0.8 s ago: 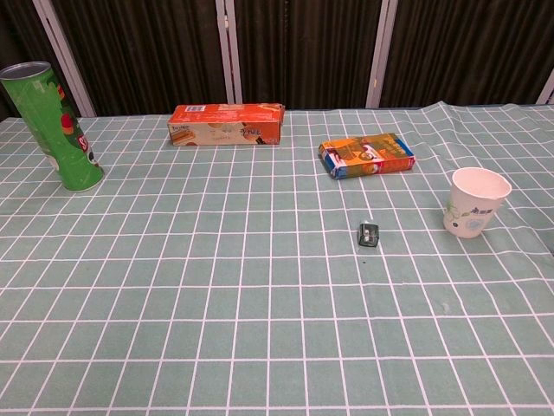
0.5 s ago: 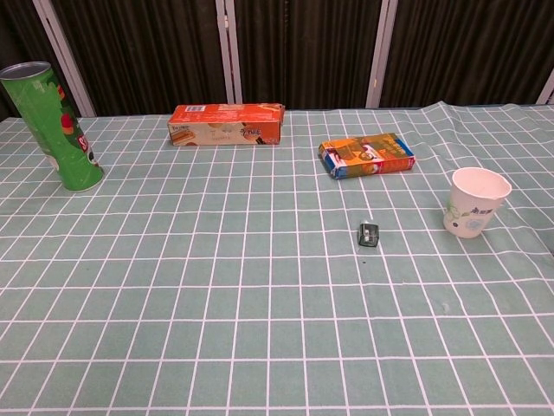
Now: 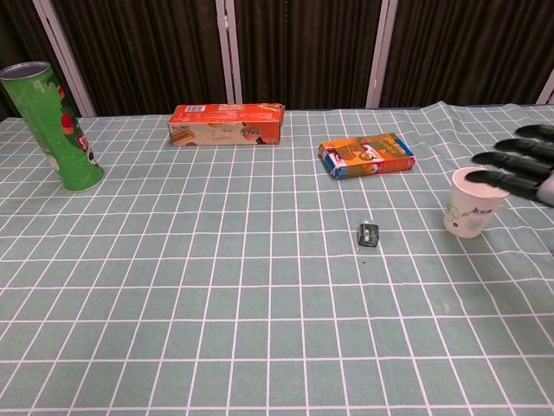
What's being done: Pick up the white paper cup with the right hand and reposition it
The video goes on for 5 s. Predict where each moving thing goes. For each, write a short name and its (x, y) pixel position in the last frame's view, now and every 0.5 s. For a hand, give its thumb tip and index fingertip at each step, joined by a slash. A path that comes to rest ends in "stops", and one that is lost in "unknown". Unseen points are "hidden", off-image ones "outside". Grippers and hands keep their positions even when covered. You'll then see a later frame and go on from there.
white paper cup: (475, 202) (475, 202) (474, 201) (471, 197) (453, 205) (434, 241) (430, 271) (435, 278) (438, 278) (440, 273) (415, 230)
five-fingered robot hand: (551, 205)/(466, 177) (485, 225)/(397, 200) (477, 220)/(412, 198) (471, 212)/(423, 190) (455, 228)/(407, 188) (436, 272)/(385, 212) (450, 304)/(373, 232) (475, 321)/(367, 261) (460, 325)/(361, 285) (435, 299)/(369, 271) (403, 254)/(350, 204)

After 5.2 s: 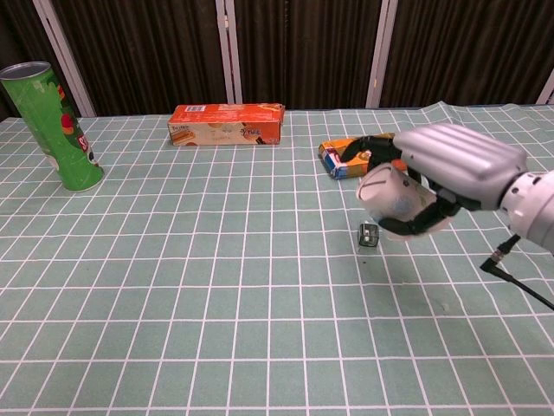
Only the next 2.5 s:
white paper cup: (401, 202) (383, 181) (373, 191) (372, 196) (378, 213) (380, 220)
five-fingered robot hand: (379, 223)/(342, 159) (357, 185)/(353, 133) (347, 194)/(345, 144) (346, 203)/(344, 140) (351, 205)/(348, 127) (441, 191)/(424, 85)

